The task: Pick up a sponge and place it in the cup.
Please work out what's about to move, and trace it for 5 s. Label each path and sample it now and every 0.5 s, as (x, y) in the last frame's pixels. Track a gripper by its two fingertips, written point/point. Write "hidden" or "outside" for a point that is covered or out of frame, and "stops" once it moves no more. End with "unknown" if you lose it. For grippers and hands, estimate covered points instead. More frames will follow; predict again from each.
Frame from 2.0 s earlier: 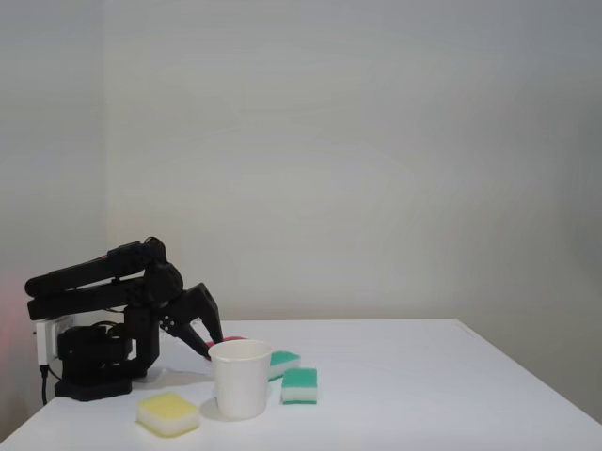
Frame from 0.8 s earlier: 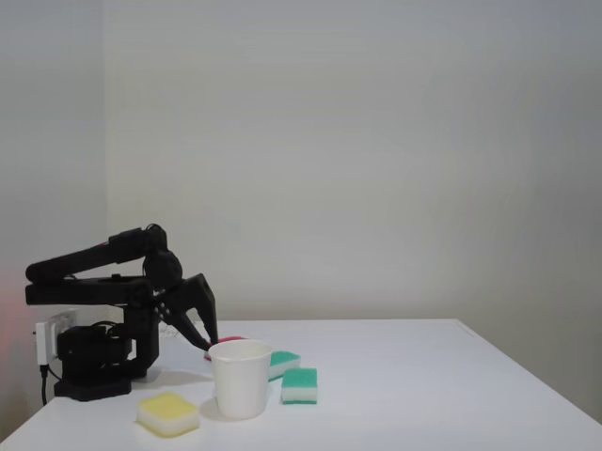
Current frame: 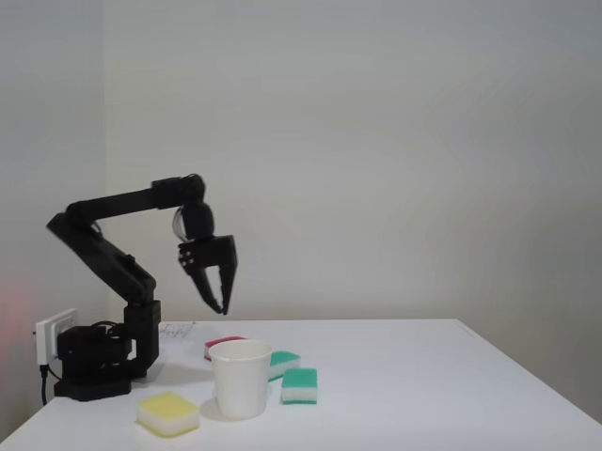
green and white sponge: (278, 365) (278, 365) (278, 365) (278, 365) (278, 365) (278, 365) (278, 365) (282, 365) (293, 365) (298, 365) (292, 333)
black robot gripper: (220, 313)/(226, 314) (251, 308)/(257, 310) (275, 320)/(280, 322) (277, 331)/(283, 333) (277, 340)/(283, 341) (248, 341)/(293, 346) (244, 352)/(303, 360) (261, 359)/(306, 364) (282, 363)/(309, 366) (291, 363)/(309, 366) (285, 330)/(302, 335)

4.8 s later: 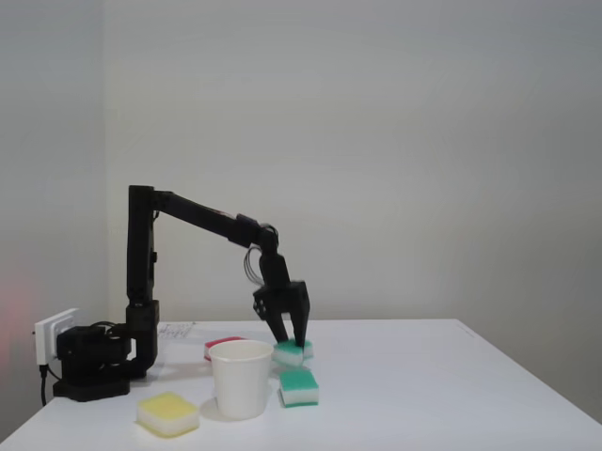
green and white sponge: (293, 353) (292, 303) (272, 274) (247, 294) (241, 318) (241, 331) (239, 341) stops
black robot gripper: (286, 350)/(302, 355) (284, 300)/(301, 305) (264, 269)/(283, 276) (241, 289)/(258, 300) (236, 311)/(252, 324) (226, 322)/(255, 332) (212, 329)/(256, 335) (211, 319)/(259, 323) (236, 305)/(262, 304) (252, 297)/(261, 298) (258, 293)/(264, 295)

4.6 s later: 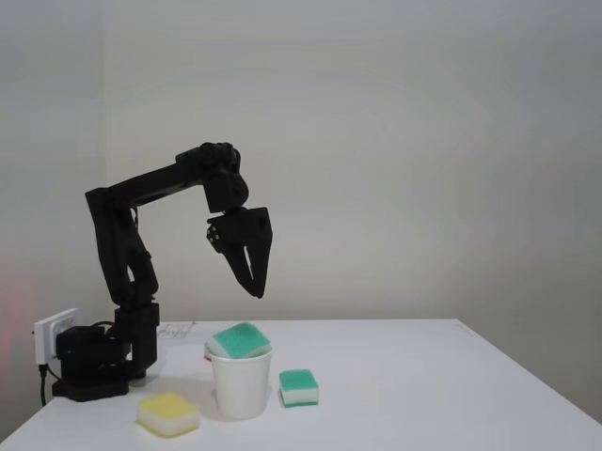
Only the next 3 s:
black robot gripper: (254, 296)/(261, 298) (259, 292)/(265, 294) (264, 289)/(270, 290) (266, 299)/(272, 301) (254, 314)/(260, 316) (220, 319)/(226, 321) (211, 349)/(217, 348)

